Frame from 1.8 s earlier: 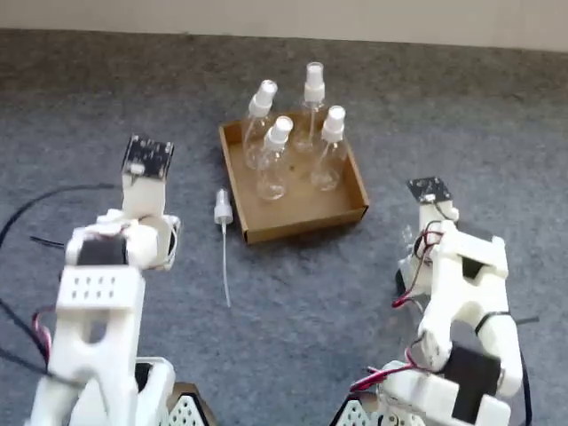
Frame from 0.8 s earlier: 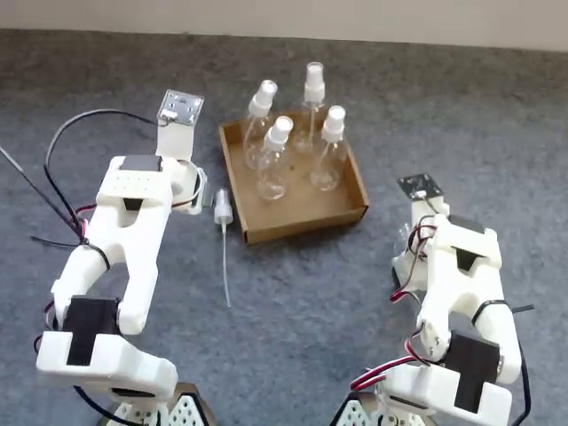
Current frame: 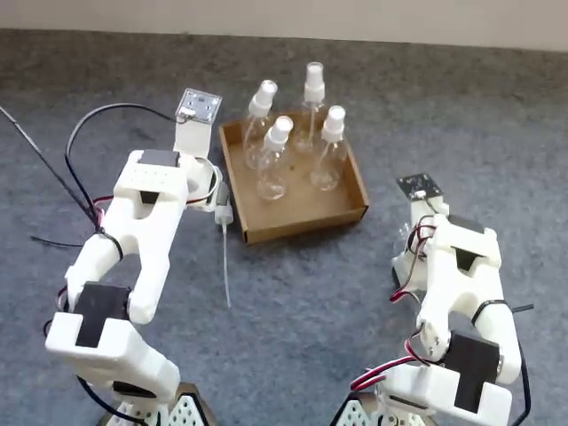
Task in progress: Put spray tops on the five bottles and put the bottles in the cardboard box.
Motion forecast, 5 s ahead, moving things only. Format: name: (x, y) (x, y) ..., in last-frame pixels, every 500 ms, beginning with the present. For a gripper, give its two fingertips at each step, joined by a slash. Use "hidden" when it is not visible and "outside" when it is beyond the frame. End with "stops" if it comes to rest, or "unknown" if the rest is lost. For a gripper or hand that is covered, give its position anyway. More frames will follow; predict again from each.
white spray top with dip tube: (225, 229) (226, 230) (208, 229) (205, 230) (207, 231) (207, 231) (206, 231) (194, 233) (161, 246) (163, 257) (163, 257)
left gripper: (193, 195)/(222, 201) (196, 197)/(226, 203) (176, 201)/(203, 205) (180, 199)/(208, 203) (193, 194)/(221, 201) (199, 199)/(225, 206) (202, 206)/(224, 211) (192, 210)/(207, 214) (157, 220)/(173, 222) (159, 232)/(175, 233) (159, 232)/(175, 233)
right gripper: (399, 269)/(430, 258) (399, 269)/(430, 258) (399, 269)/(430, 258) (399, 269)/(430, 258) (399, 269)/(430, 258) (398, 269)/(429, 258) (398, 269)/(428, 258) (399, 269)/(429, 259) (403, 266)/(433, 257) (416, 249)/(446, 245) (443, 247)/(472, 248)

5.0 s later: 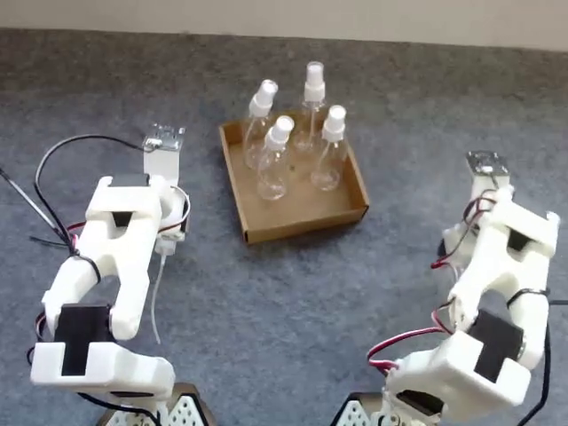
white spray top with dip tube: (163, 257) (163, 257) (163, 257) (160, 246) (149, 184) (189, 136) (255, 132) (285, 137) (291, 141) (292, 162) (293, 187)
clear plastic bottle: hidden hidden hidden hidden (346, 199) (286, 233) (285, 249) (288, 254) stops
left gripper: (159, 232)/(175, 233) (159, 232)/(175, 233) (159, 232)/(175, 233) (156, 218)/(173, 220) (143, 142)/(166, 144) (178, 85)/(209, 93) (246, 81)/(280, 91) (279, 87)/(311, 97) (289, 92)/(319, 104) (291, 120)/(318, 132) (290, 154)/(315, 165)
right gripper: (443, 247)/(472, 248) (448, 247)/(477, 249) (452, 243)/(481, 245) (433, 221)/(464, 218) (325, 214)/(364, 197) (265, 243)/(303, 223) (263, 255)/(302, 233) (264, 258)/(304, 235) stops

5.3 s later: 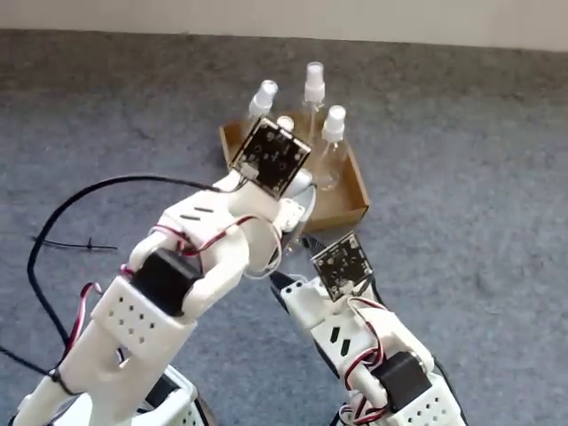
white spray top with dip tube: (293, 202) (290, 210) (288, 217) (288, 215) (288, 212) (288, 213) (286, 210) (296, 165) (288, 155) (280, 146) (280, 159)
clear plastic bottle: (292, 253) (291, 253) (289, 254) (290, 251) (292, 248) (292, 248) (290, 246) (295, 204) (287, 194) (279, 184) (278, 192)
left gripper: (289, 175)/(313, 185) (271, 172)/(305, 185) (253, 170)/(297, 185) (252, 164)/(293, 181) (251, 158)/(288, 177) (258, 156)/(294, 174) (241, 154)/(279, 171) (171, 186)/(207, 195) (137, 190)/(173, 194) (102, 194)/(139, 193) (103, 196)/(140, 195)
right gripper: (265, 263)/(304, 236) (263, 257)/(303, 233) (261, 252)/(303, 229) (263, 248)/(305, 225) (265, 245)/(307, 221) (267, 245)/(308, 221) (265, 242)/(307, 218) (266, 199)/(313, 177) (260, 185)/(304, 167) (253, 171)/(294, 157) (256, 185)/(293, 169)

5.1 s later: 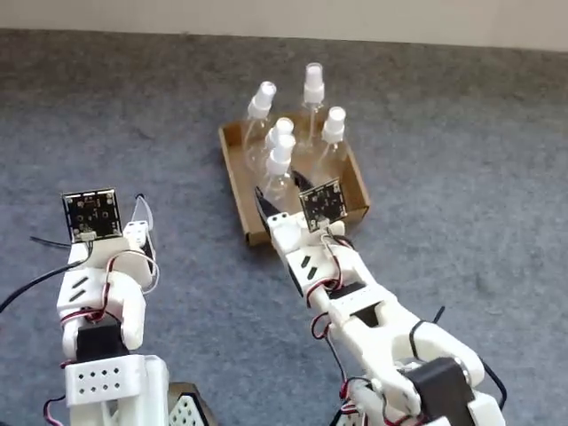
white spray top with dip tube: (280, 162) (280, 165) (282, 164) (293, 171) (299, 176) (295, 178) stops
clear plastic bottle: (278, 193) (278, 196) (280, 195) (284, 199) (287, 202) stops
left gripper: (103, 196)/(140, 195) (103, 196)/(140, 195) (103, 196)/(140, 195) (103, 196)/(140, 195) (103, 196)/(140, 195) (103, 196)/(140, 195) (103, 197)/(140, 196) (104, 199)/(142, 198) (108, 214)/(127, 214) (125, 266)/(137, 267) (133, 293)/(144, 295)
right gripper: (257, 187)/(293, 170) (257, 192)/(294, 176) (259, 191)/(296, 175) (264, 193)/(304, 176) (267, 193)/(312, 176) (270, 189)/(316, 171) (278, 202)/(324, 185) (295, 246)/(339, 229) (329, 263)/(362, 251) (368, 267)/(385, 265) (375, 293)/(388, 292)

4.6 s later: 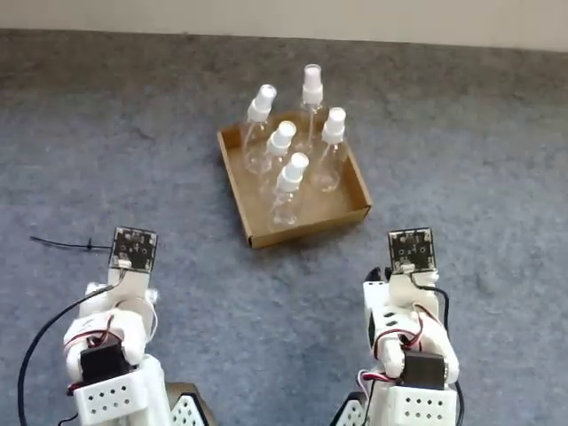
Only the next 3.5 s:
left gripper: (130, 278)/(140, 280) (134, 297)/(145, 299) stops
right gripper: (376, 268)/(390, 268) (375, 299)/(387, 298) stops

